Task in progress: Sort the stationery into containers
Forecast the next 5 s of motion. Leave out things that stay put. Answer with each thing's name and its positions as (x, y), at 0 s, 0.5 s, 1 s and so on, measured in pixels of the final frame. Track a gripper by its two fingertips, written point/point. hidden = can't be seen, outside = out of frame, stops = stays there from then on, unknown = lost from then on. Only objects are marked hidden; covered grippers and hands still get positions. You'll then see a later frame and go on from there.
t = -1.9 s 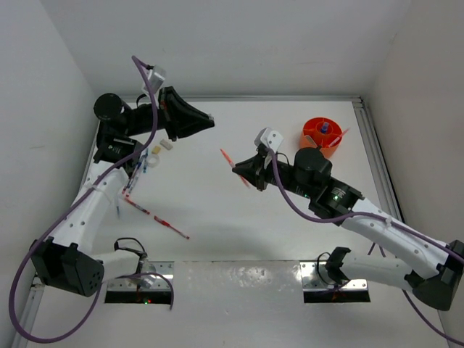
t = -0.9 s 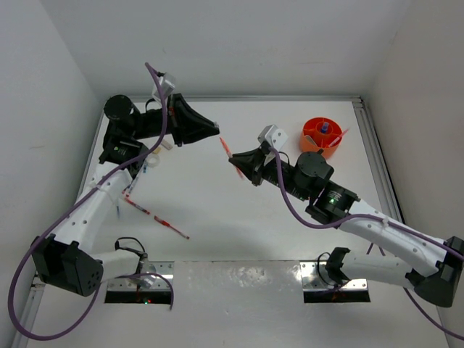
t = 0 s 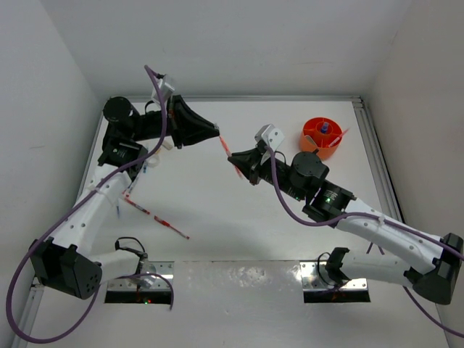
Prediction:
orange highlighter pen: (231, 157) (231, 159) (231, 159) (230, 160) (226, 156) (221, 152) (220, 152) (220, 154) (218, 157) (212, 164) (209, 169)
clear pen cap: (218, 129) (218, 132) (218, 133) (217, 134) (216, 133) (217, 133) (218, 133) (216, 136) (214, 140) (211, 148) (209, 153)
robot's left gripper: (220, 129)/(220, 131) (220, 132)/(220, 134) (220, 132)/(220, 134) (219, 134)/(219, 136) (219, 136)/(220, 138) (217, 133)/(218, 134) (220, 134)/(221, 136) (215, 135)/(216, 137) (214, 140)/(215, 142) (213, 145)/(214, 146) (209, 155)/(211, 157)
robot's right gripper: (230, 156)/(230, 155) (229, 157)/(230, 156) (231, 157)/(231, 156) (229, 158)/(230, 157) (223, 154)/(224, 153) (220, 150)/(221, 149) (219, 150)/(220, 150) (219, 152)/(220, 152) (217, 156)/(218, 155) (216, 158)/(216, 157) (212, 145)/(213, 145)

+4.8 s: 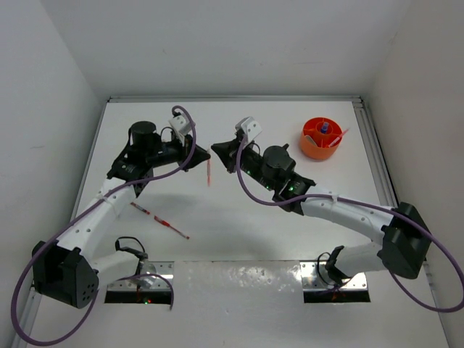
orange highlighter pen: (209, 169) (209, 170) (210, 165) (210, 166) (212, 163) (259, 135) (326, 127) (340, 135) stops
clear pen cap: (209, 153) (209, 154) (210, 150) (209, 150) (211, 147) (241, 123) hidden hidden hidden hidden hidden
robot's left gripper: (209, 153)/(210, 155) (209, 156)/(211, 157) (210, 150)/(211, 152) (210, 150)/(211, 151) (199, 137)/(215, 155) (191, 138)/(209, 156) (166, 149)/(190, 158) (159, 148)/(184, 155) stops
robot's right gripper: (212, 145)/(213, 145) (217, 157)/(232, 143) (203, 176)/(215, 161) (206, 159)/(207, 159) (207, 159)/(208, 158) (268, 117)/(269, 117) (337, 116)/(338, 116) (346, 128)/(347, 128) (345, 127)/(347, 127) (348, 117)/(349, 118) (339, 127)/(342, 129)

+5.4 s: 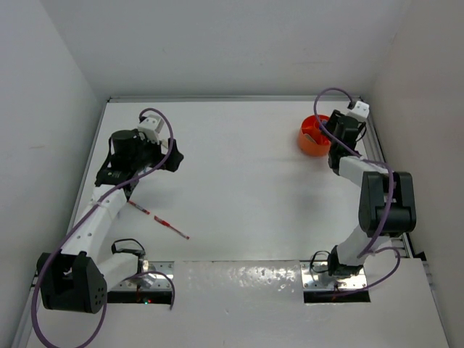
red gel pen: (172, 228) (172, 228) (172, 228) (172, 228) (171, 228) (175, 210) (195, 161) (206, 137) (207, 133) (207, 132) (242, 126)
robot's left gripper: (159, 148)/(183, 155) (142, 153)/(152, 154) (134, 182)/(148, 187) (160, 193)/(166, 209) (171, 223)/(168, 239) (175, 227)/(174, 229) (200, 146)/(201, 147) (208, 130)/(209, 131) (208, 131)/(209, 132) (208, 130)/(209, 131) (201, 132)/(216, 140)
robot's right gripper: (330, 124)/(345, 130) (281, 133)/(301, 132) (252, 170)/(269, 163) (244, 184)/(260, 174) (247, 190)/(264, 181) (258, 188)/(277, 179) (254, 176)/(270, 167) (214, 156)/(229, 144) (210, 154)/(221, 146) (208, 150)/(209, 150) (238, 143)/(239, 143)

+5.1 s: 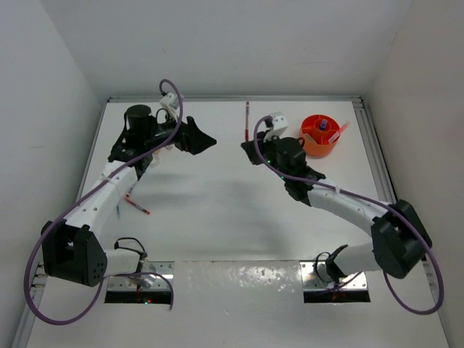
red gel pen: (246, 125) (256, 126) (235, 140) (213, 153) (208, 155) (209, 154) (219, 153) (220, 153) (247, 140) (299, 125) (334, 125)
robot's left gripper: (200, 132)/(216, 140) (205, 129)/(215, 156) (218, 138)/(213, 158) (217, 150)/(215, 154) (214, 154)/(214, 156) (218, 155)/(219, 158) (229, 157)/(229, 159) (229, 157)/(229, 159) (221, 142)/(230, 165) (178, 140)/(202, 155) (156, 147)/(182, 156)
robot's right gripper: (243, 143)/(245, 142) (258, 146)/(259, 146) (227, 170)/(228, 169) (217, 177)/(218, 177) (218, 172)/(230, 164) (248, 152)/(255, 146) (220, 156)/(228, 146) (216, 142)/(220, 138) (224, 135)/(225, 134) (324, 112)/(325, 112) (342, 117)/(344, 117)

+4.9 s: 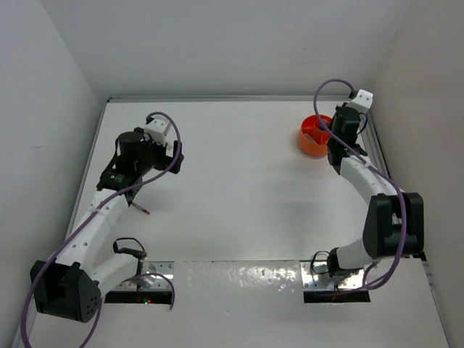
red and white pen: hidden hidden hidden hidden hidden hidden hidden hidden hidden (130, 179) (135, 162)
clear pen with red end: hidden hidden hidden hidden hidden hidden hidden hidden hidden (134, 182) (146, 174)
robot's left gripper: (158, 146)/(184, 156) (157, 148)/(182, 157) (155, 147)/(180, 156) (145, 154)/(158, 156) (114, 192)/(138, 197) (120, 197)/(142, 202) (124, 201)/(140, 202) (123, 202)/(142, 199) (122, 205)/(139, 195) (129, 207)/(138, 201) (136, 204)/(137, 203)
robot's right gripper: (341, 116)/(343, 117) (341, 117)/(343, 117) (333, 116)/(348, 122) (303, 116)/(324, 118) (259, 154)/(277, 148) (262, 161)/(279, 156) (266, 160)/(284, 155) (265, 156)/(283, 150) (262, 153)/(280, 145) (254, 148)/(271, 138) (257, 146)/(275, 136)

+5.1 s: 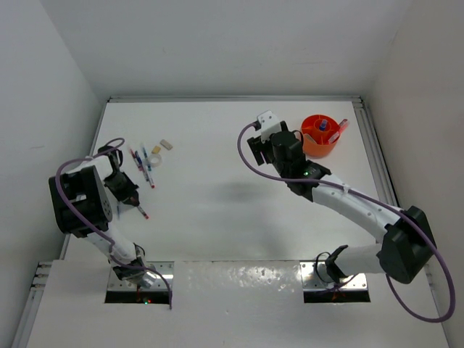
red pen with clear cap: (138, 206) (152, 184) (190, 157) (223, 134) (224, 135) (229, 130) (316, 123) hidden hidden hidden hidden
robot's left gripper: (137, 204)/(139, 203) (152, 181)/(154, 180) (199, 147)/(200, 147) (224, 134)/(225, 136) (226, 134)/(227, 136) (219, 124)/(233, 145) (181, 128)/(205, 142) (163, 139)/(189, 148) (158, 139)/(184, 146) stops
robot's right gripper: (257, 146)/(275, 136) (244, 155)/(261, 143) (229, 139)/(245, 127) (229, 124)/(241, 118) (220, 127)/(227, 123) (226, 122)/(227, 122) (327, 109)/(329, 109) (346, 120)/(347, 121) (346, 116)/(348, 117) (341, 125)/(342, 125) (332, 124)/(345, 130)

